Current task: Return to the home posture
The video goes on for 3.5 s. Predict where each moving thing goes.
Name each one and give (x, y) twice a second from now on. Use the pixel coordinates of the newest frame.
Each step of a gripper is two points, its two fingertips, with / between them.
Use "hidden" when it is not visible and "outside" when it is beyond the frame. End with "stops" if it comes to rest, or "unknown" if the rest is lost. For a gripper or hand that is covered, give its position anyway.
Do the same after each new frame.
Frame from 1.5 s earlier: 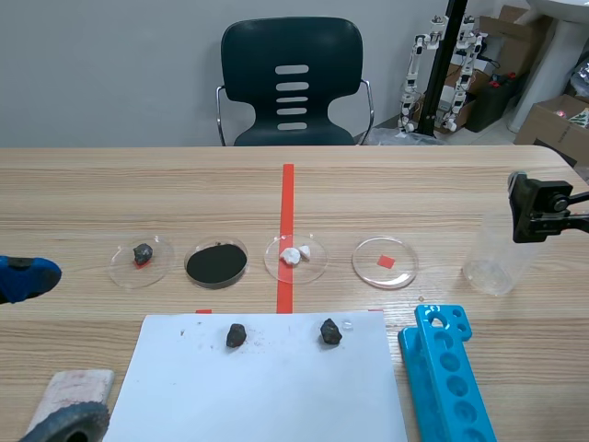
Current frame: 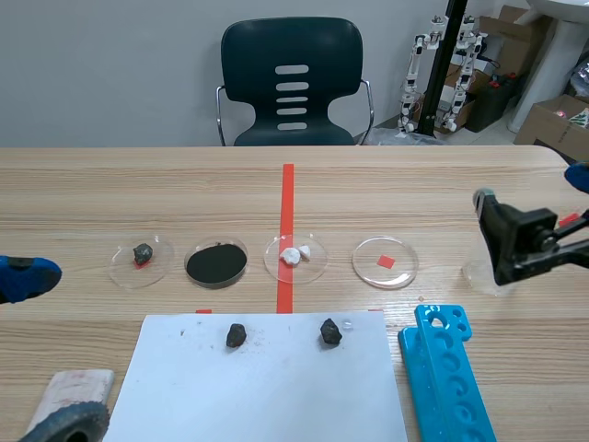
robot's right gripper: (485, 195)/(571, 173) (453, 249)/(543, 198) (438, 284)/(533, 216) (425, 296)/(529, 210) (423, 306)/(526, 216) stops

